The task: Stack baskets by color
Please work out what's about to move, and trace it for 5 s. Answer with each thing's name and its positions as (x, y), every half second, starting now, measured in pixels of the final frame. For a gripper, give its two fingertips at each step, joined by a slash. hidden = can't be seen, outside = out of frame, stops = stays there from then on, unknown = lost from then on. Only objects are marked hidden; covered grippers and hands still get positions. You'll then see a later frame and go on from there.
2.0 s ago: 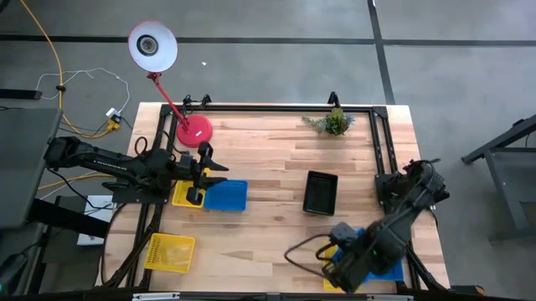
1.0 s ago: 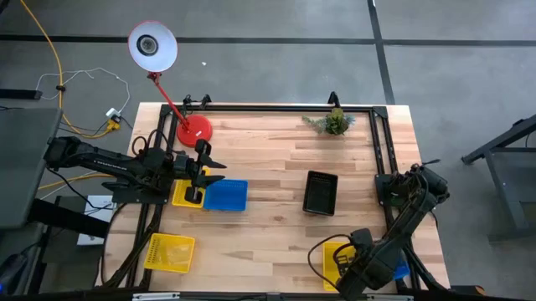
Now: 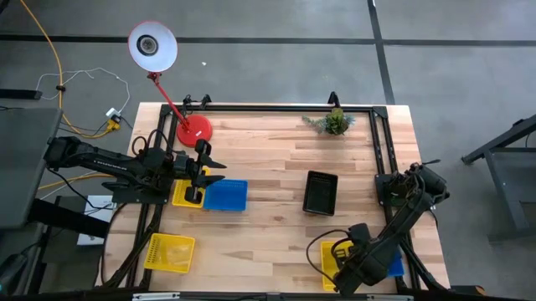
robot's right gripper: (364, 253)/(373, 251) (359, 259)/(369, 256) (371, 257)/(372, 257) (370, 256)/(370, 256) (372, 254)/(372, 254) (365, 253)/(365, 253) (363, 255)/(363, 255) (360, 257)/(360, 257) (332, 239)/(332, 239) (316, 199)/(316, 199) (292, 195)/(292, 195)

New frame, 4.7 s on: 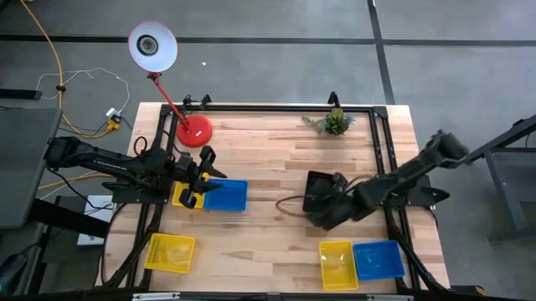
blue plastic basket: (225, 195) (225, 195) (225, 195) (225, 195) (230, 196) (242, 201) (267, 204) (286, 204) (319, 238) (346, 258) (368, 269)
robot's right gripper: (311, 196)/(311, 196) (280, 192)/(280, 192) (246, 188)/(254, 180) (243, 192)/(252, 184) (243, 192)/(253, 185) (253, 190)/(254, 189) (275, 183)/(275, 182) (292, 180)/(292, 180) (320, 216)/(320, 216) (356, 234)/(356, 234) (380, 252)/(380, 252)

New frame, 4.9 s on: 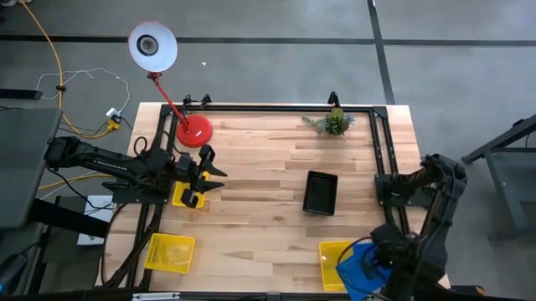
blue plastic basket: (378, 260) (378, 260) (378, 260) (378, 260) (378, 260) (366, 248) (356, 238) stops
blue plastic basket: (378, 260) (378, 260) (378, 260) (378, 260) (378, 260) (366, 248) (356, 238) stops
blue plastic basket: (368, 269) (368, 270) (369, 273) (376, 269) (379, 261) (366, 247) (356, 237) stops
yellow plastic basket: (338, 266) (338, 266) (338, 266) (338, 266) (338, 266) (331, 265) (325, 264) stops
robot's right gripper: (380, 252)/(380, 252) (382, 253)/(382, 253) (385, 253)/(385, 253) (395, 251)/(395, 251) (397, 241)/(397, 241) (379, 226)/(379, 226) (372, 221)/(372, 220) (369, 221)/(374, 220) (364, 225)/(377, 220) (301, 236)/(307, 226) (268, 215)/(270, 200)

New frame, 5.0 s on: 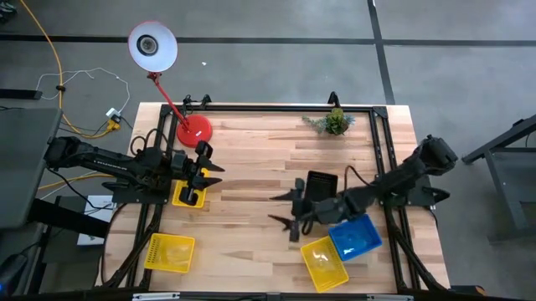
yellow plastic basket: (170, 253) (170, 253) (170, 253) (170, 253) (170, 253) (170, 253) (170, 253) (170, 253) (170, 253) (175, 252) (200, 241)
robot's left gripper: (224, 171)/(222, 179) (227, 174)/(225, 181) (230, 173)/(228, 181) (230, 172)/(228, 180) (230, 174)/(228, 181) (231, 183)/(228, 191) (232, 229)/(227, 240) (212, 248)/(201, 257) (195, 246)/(183, 251) (200, 247)/(191, 249) (215, 241)/(215, 241)
robot's right gripper: (268, 215)/(270, 200) (300, 191)/(302, 177) (302, 175)/(305, 162) (300, 183)/(300, 169) stops

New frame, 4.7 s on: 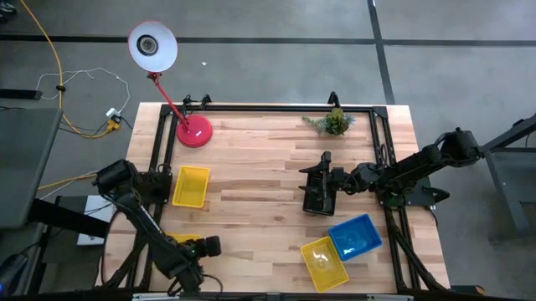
yellow plastic basket: (178, 252) (215, 234) (228, 205) (206, 169) (187, 175) (190, 185) (191, 188) (190, 186) (189, 188) (190, 192) (195, 193)
robot's left gripper: (203, 246)/(200, 246) (228, 237)/(228, 237) (237, 167)/(237, 167) (202, 147)/(202, 147) (188, 155)/(188, 155) (190, 164)/(190, 164) (190, 167)/(190, 167) (186, 165)/(186, 165) (186, 166)/(186, 166) (187, 173)/(187, 173) (191, 172)/(191, 174)

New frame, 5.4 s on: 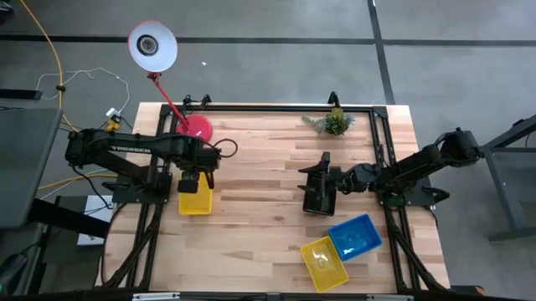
yellow plastic basket: (324, 264) (324, 264) (324, 264) (324, 264) (324, 264) (324, 264) (324, 264) (324, 264) (324, 264) (300, 257) (270, 245)
robot's left gripper: (196, 165)/(195, 174) (210, 158)/(212, 165) (212, 161)/(212, 161) (210, 166)/(210, 166) (211, 167)/(211, 167) (230, 181)/(230, 181) (233, 180)/(233, 180) (222, 180)/(222, 180) (223, 188)/(223, 188) stops
robot's right gripper: (297, 185)/(298, 172) (297, 186)/(298, 172) (297, 184)/(298, 171) (297, 184)/(298, 171) (297, 184)/(298, 171) (295, 185)/(295, 171) (298, 221)/(297, 208) (313, 253)/(313, 240) (313, 253)/(313, 240) (299, 243)/(298, 242) (257, 215)/(257, 214)

